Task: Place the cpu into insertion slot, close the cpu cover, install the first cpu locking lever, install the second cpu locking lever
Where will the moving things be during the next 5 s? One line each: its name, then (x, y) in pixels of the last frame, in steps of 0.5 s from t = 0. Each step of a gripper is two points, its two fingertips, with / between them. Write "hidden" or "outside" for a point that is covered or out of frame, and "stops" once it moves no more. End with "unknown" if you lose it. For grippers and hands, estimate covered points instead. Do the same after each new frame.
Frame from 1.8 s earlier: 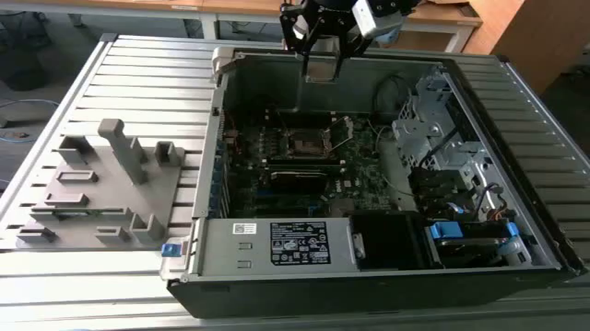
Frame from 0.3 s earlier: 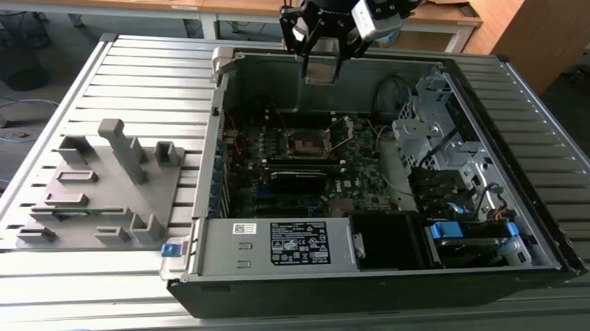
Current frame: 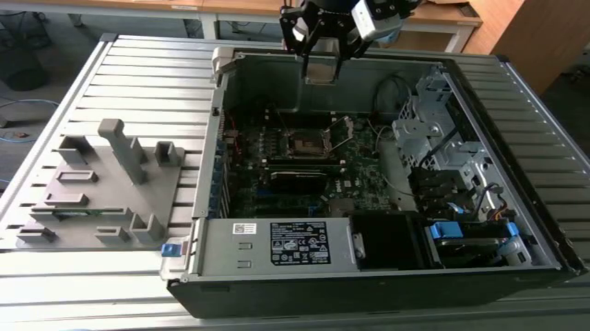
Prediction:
square silver cpu: (320, 74) (320, 75) (320, 77) (319, 79) (319, 80) (319, 81) (319, 83) stops
gripper: (332, 77)/(305, 75) (332, 78)/(305, 76) (332, 80)/(305, 78) (331, 82)/(304, 80) (331, 84)/(304, 82) (331, 85)/(304, 83) (331, 85)/(304, 83) stops

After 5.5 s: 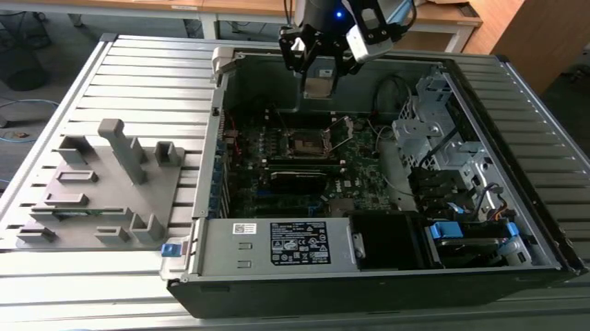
square silver cpu: (318, 87) (318, 88) (317, 89) (317, 92) (317, 94) (316, 94) (316, 95) (316, 96) (316, 97) (315, 99) (314, 102)
gripper: (329, 91)/(303, 90) (329, 91)/(303, 90) (329, 92)/(303, 91) (329, 95)/(303, 93) (328, 97)/(302, 95) (328, 97)/(302, 96) (328, 98)/(302, 96) (328, 99)/(302, 98) (327, 101)/(302, 99) (327, 104)/(302, 103) (326, 106)/(301, 105)

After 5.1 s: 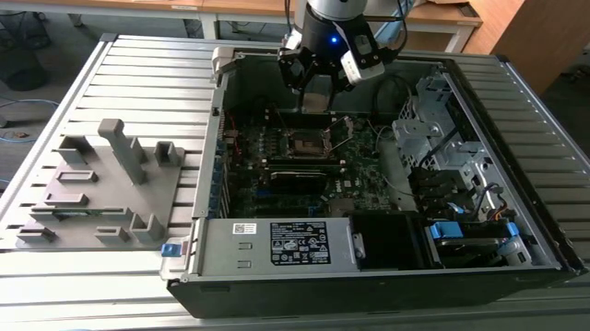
square silver cpu: (314, 103) (314, 105) (314, 107) (314, 109) (314, 110) (314, 110) (314, 111) (313, 112) stops
gripper: (326, 106)/(301, 105) (326, 107)/(301, 106) (326, 110)/(301, 109) (326, 111)/(301, 109) (325, 111)/(301, 110) (325, 113)/(300, 112) (325, 114)/(300, 112) (325, 114)/(300, 113) stops

